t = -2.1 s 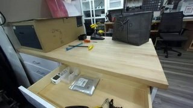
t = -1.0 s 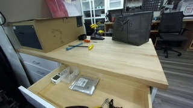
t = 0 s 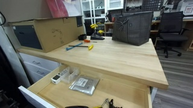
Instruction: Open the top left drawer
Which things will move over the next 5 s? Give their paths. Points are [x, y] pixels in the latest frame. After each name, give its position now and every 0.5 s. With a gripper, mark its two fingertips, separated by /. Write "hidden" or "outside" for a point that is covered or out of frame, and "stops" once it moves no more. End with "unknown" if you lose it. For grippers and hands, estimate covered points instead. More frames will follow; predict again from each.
gripper: outside outside [2, 49]/outside [10, 51]/outside [14, 52]/[4, 52] [19, 54]/[7, 56] [23, 56]/[11, 60] [28, 58]/[17, 62] [29, 58]/[18, 62] [29, 58]/[18, 62] [32, 61]/[21, 65]

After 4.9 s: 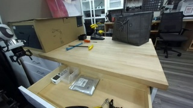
gripper: [32, 60]/[21, 65] [32, 62]/[22, 67] [32, 62]/[24, 68] [32, 63]/[26, 69] [33, 61]/[28, 68] [34, 63]/[29, 70] [35, 62]/[30, 69] [35, 64]/[30, 70] [35, 64]/[28, 70] [34, 64]/[27, 70] [32, 65]/[25, 71]

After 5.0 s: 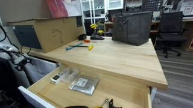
white-fronted drawer with tape rolls: [38, 64] [36, 65] [35, 66] [35, 66] [32, 66] [31, 67] [30, 67] [30, 67] [30, 67] [29, 67] [27, 69]
gripper: [32, 65]/[25, 71] [29, 67]/[21, 73] [23, 69]/[16, 76] [24, 69]/[16, 76] [20, 69]/[13, 76] [9, 65]/[5, 74] outside [10, 59]/[3, 66] [19, 60]/[11, 67] [16, 64]/[8, 70] [8, 66]/outside

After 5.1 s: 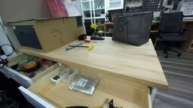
gripper: [7, 66]/outside outside outside outside [0, 48]/outside [9, 50]/outside [19, 48]/[10, 51] [18, 50]/[9, 51] [16, 47]/[5, 47] [15, 43]/[3, 43] [11, 39]/outside

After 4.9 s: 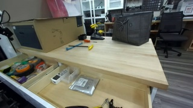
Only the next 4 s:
gripper: [13, 40]/[1, 39] [7, 36]/outside [3, 32]/outside [2, 28]/outside outside outside outside outside outside

